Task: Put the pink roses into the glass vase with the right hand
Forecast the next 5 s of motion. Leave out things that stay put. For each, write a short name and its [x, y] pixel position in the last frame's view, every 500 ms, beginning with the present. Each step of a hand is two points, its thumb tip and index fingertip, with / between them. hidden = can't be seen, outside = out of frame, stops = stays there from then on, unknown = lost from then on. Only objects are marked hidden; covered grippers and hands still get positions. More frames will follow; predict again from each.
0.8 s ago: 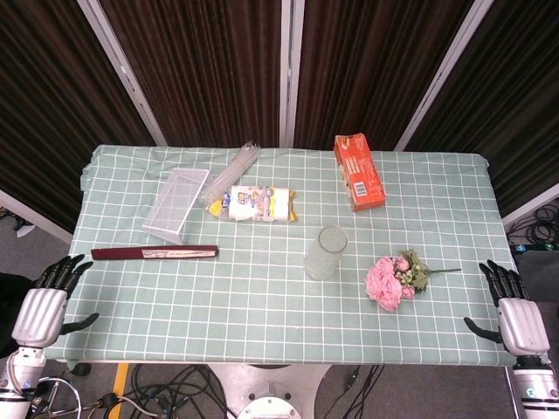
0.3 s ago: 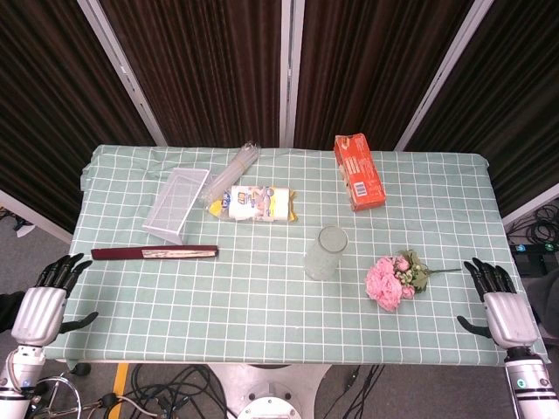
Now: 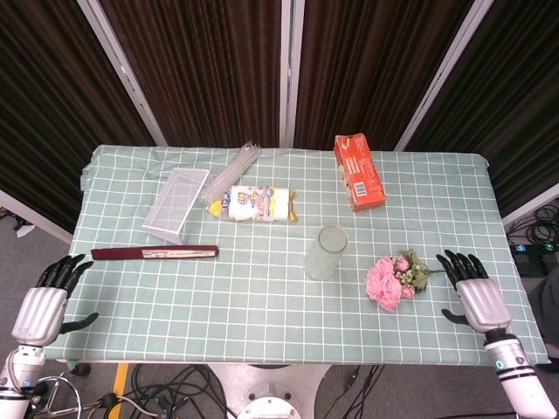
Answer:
pink rose bouquet: [401, 278] [401, 278] [401, 278] [404, 278] [419, 272] [435, 224] [403, 220] [374, 218] [352, 226] [333, 238] [328, 241]
right robot hand: [442, 311]/[437, 255] [416, 302]/[403, 249] [397, 303]/[378, 251] [404, 298]/[388, 260] [420, 287]/[405, 253] [452, 250]/[423, 194] [415, 249]/[394, 186] [380, 247]/[368, 182] [358, 252]/[346, 187] [355, 263]/[351, 189] [412, 279]/[427, 212]

